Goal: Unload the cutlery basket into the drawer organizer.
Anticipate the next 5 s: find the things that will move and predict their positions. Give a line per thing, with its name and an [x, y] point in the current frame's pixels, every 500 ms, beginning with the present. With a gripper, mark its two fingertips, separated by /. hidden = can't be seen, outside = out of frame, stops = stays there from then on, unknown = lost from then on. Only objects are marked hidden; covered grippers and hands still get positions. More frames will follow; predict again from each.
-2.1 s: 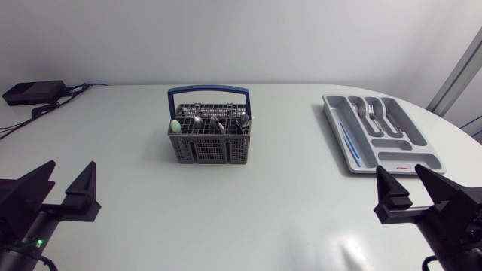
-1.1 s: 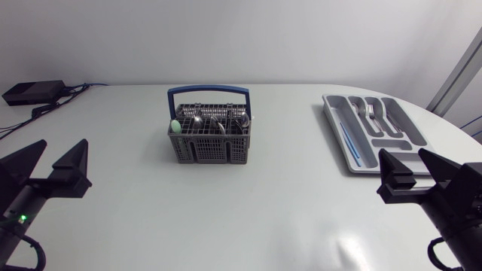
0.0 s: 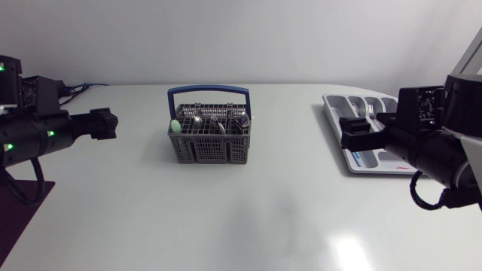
robot's left gripper: [84, 130]/[123, 126] [108, 123]/[144, 125] [138, 116]/[171, 121] [154, 120]/[184, 128] [153, 118]/[181, 126] [150, 121]/[174, 130] [152, 121]/[174, 133] [156, 121]/[174, 133] [157, 117]/[174, 128] [160, 116]/[178, 127] [162, 118]/[183, 127]
robot's right gripper: [336, 121]/[376, 117] [305, 118]/[343, 110] [280, 117]/[316, 108] [258, 136]/[290, 124] [250, 142]/[279, 127] [248, 144]/[275, 129] [247, 144]/[275, 129] [248, 145]/[275, 129] [247, 146]/[275, 130] [248, 150]/[276, 134] [248, 150]/[276, 134]

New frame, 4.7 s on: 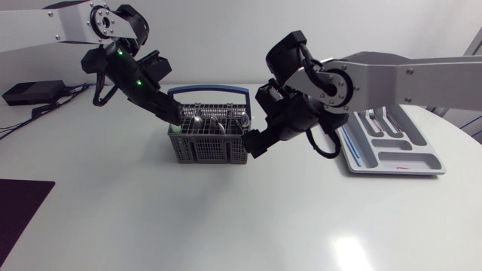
robot's left gripper: [161, 118]/[180, 129] [162, 117]/[184, 125] [162, 117]/[183, 125] [166, 115]/[183, 123] [168, 121]/[182, 130] [169, 124]/[180, 130] [167, 125]/[178, 131] [170, 129]/[180, 134] [171, 126]/[180, 131] [172, 127]/[178, 130] [173, 130]/[177, 132]
robot's right gripper: [248, 150]/[276, 134] [248, 150]/[276, 134] [249, 153]/[276, 137] [249, 153]/[276, 137] [249, 154]/[276, 137] [249, 154]/[276, 137] [249, 154]/[276, 138] [250, 157]/[277, 140] stops

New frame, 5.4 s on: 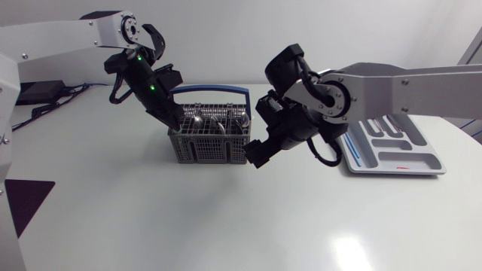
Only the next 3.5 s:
light green spoon: [179, 137] [179, 137] [179, 136] [177, 132] [174, 125] [172, 117] [168, 110] [180, 117]
robot's left gripper: [175, 132]/[178, 134] [179, 132]/[179, 132] [177, 131]/[177, 131] [175, 126]/[175, 127] [172, 119]/[173, 120] [168, 111]/[169, 111] [165, 102]/[165, 102] [171, 112]/[171, 112]

